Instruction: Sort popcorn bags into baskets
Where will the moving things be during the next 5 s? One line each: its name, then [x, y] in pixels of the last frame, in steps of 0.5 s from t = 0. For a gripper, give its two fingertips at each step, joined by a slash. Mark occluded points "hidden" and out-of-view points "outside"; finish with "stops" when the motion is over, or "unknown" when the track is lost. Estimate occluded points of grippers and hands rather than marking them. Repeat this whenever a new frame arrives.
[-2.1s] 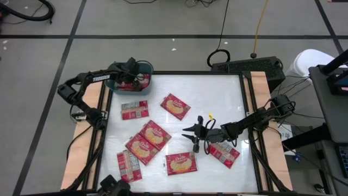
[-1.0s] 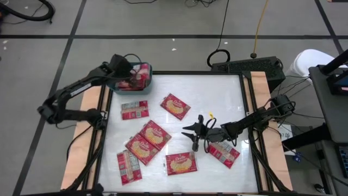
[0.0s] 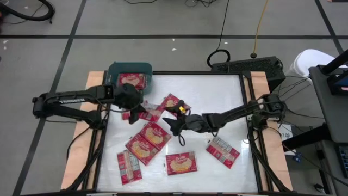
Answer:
red popcorn bag: [150, 112] [154, 117] [155, 118] [155, 119] [150, 111] [140, 96] [131, 82] stops
robot's left gripper: [146, 111]/[146, 111] [149, 115]/[149, 115] [149, 106]/[148, 114] [149, 116]/[148, 124] [148, 112]/[148, 114] [132, 84]/[132, 85] [127, 76]/[127, 77] [127, 79]/[127, 80] [124, 66]/[126, 73] [136, 71]/[139, 75] [149, 100]/[149, 103]
robot's right gripper: [163, 118]/[163, 109] [160, 121]/[160, 118] [160, 118]/[160, 118] [159, 119]/[159, 118] [159, 115]/[159, 114] [170, 115]/[172, 110] [175, 127]/[176, 121] [176, 129]/[177, 123] [176, 130]/[177, 124] [177, 130]/[178, 124] [180, 134]/[182, 128]

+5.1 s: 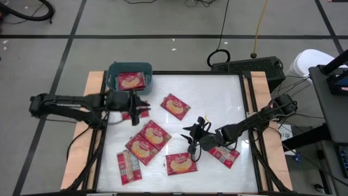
red popcorn bag: [175, 106] [175, 106] [175, 106] [174, 107] [173, 109] [172, 111] [172, 110] [172, 109] [171, 109] [170, 109] [163, 101]
robot's left gripper: [151, 105]/[151, 109] [157, 115]/[157, 118] [159, 118]/[160, 121] [160, 117]/[160, 121] [160, 117]/[160, 121] [162, 111]/[163, 115] [168, 96]/[168, 105] [176, 95]/[173, 102] [172, 98]/[169, 102] [167, 101]/[166, 101] [158, 93]/[158, 94]
robot's right gripper: [181, 134]/[183, 128] [184, 111]/[187, 107] [187, 106]/[193, 103] [182, 112]/[187, 109] [184, 116]/[186, 115] [181, 117]/[181, 117] [181, 115]/[181, 115] [181, 111]/[181, 111] [180, 109]/[180, 109] [182, 106]/[182, 105] [190, 115]/[192, 109]

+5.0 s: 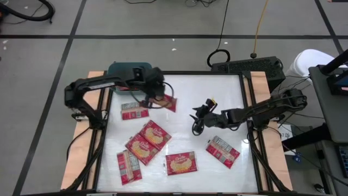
red popcorn bag: [163, 101] [147, 84] [134, 72] [131, 79] stops
red popcorn bag: [223, 152] [223, 152] [223, 152] [223, 152] [223, 152] [223, 152] [223, 152] [223, 152] [222, 151] [216, 147] [204, 138]
robot's left gripper: [158, 93]/[158, 94] [137, 72]/[137, 73] [126, 69]/[126, 69] [123, 72]/[123, 74] [116, 63]/[119, 69] [143, 86]/[144, 89] [161, 117]/[161, 120] [163, 124]/[163, 127] [163, 121]/[163, 124] [164, 115]/[164, 118] [164, 114]/[164, 117]
robot's right gripper: [190, 115]/[192, 109] [190, 124]/[192, 119] [189, 127]/[191, 121] [189, 127]/[191, 121] [189, 127]/[191, 121] [190, 133]/[192, 127] [206, 155]/[207, 149] [229, 168]/[230, 162] [232, 165]/[230, 157] [226, 158]/[225, 154] [208, 150]/[208, 150]

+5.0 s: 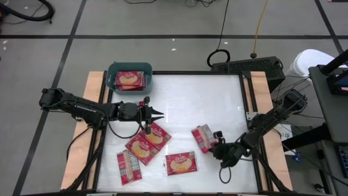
red popcorn bag: [204, 138] [197, 134] [190, 130] [187, 128] [179, 117] [155, 95] [136, 76] [131, 79] stops
robot's left gripper: [164, 114]/[164, 117] [173, 126]/[172, 134] [187, 131]/[185, 139] [186, 124]/[185, 127] [173, 116]/[173, 116] [142, 94]/[142, 95] [122, 74]/[122, 74] [118, 80]/[118, 81] [119, 76]/[119, 77] [118, 72]/[118, 73] [120, 77]/[120, 78]
robot's right gripper: [208, 150]/[208, 150] [198, 142]/[198, 142] [193, 138]/[193, 138] [193, 132]/[193, 132] [195, 123]/[196, 119] [193, 122]/[195, 117] [192, 129]/[194, 125] [193, 133]/[194, 128] stops

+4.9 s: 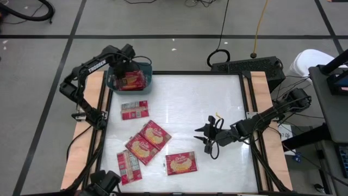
red popcorn bag: [129, 81] [129, 80] [129, 80] [128, 80] [128, 81] [128, 81] [128, 82] [130, 81] [132, 92] [134, 112] [135, 111]
robot's left gripper: [120, 77]/[120, 78] [121, 75]/[122, 77] [118, 69]/[120, 73] [118, 59]/[121, 62] [130, 76]/[132, 80] [130, 75]/[132, 82] [133, 76]/[133, 77] [130, 75]/[130, 75] [134, 101]/[134, 101] [129, 121]/[128, 121] [132, 119]/[131, 120]
robot's right gripper: [194, 136]/[195, 131] [194, 136]/[195, 131] [194, 136]/[195, 131] [194, 136]/[195, 131] [194, 136]/[195, 131] [194, 136]/[195, 131] [194, 136]/[195, 131] [193, 134]/[194, 129] [171, 122]/[174, 113] [144, 127]/[144, 114] [142, 121]/[142, 120]

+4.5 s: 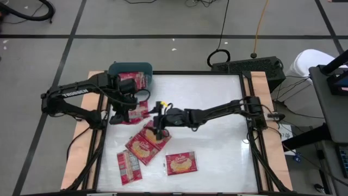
red popcorn bag: [134, 112] [135, 111] [135, 110] [135, 107] [131, 91] [127, 83] [123, 81] [124, 80] stops
robot's left gripper: [129, 121]/[128, 121] [132, 119]/[131, 120] [136, 100]/[135, 109] [133, 102]/[133, 109] [132, 96]/[132, 97] [125, 80]/[125, 81] [118, 79]/[118, 80] [117, 74]/[117, 77] [115, 59]/[118, 68] [138, 85]/[140, 90] [152, 121]/[152, 126]
robot's right gripper: [144, 127]/[144, 114] [142, 121]/[142, 120] [145, 111]/[145, 111] [143, 110]/[143, 110] [151, 103]/[153, 101] [174, 107]/[177, 101] [188, 116]/[190, 110] [188, 118]/[190, 112] [188, 118]/[190, 113] [186, 131]/[187, 125] [188, 156]/[189, 149]

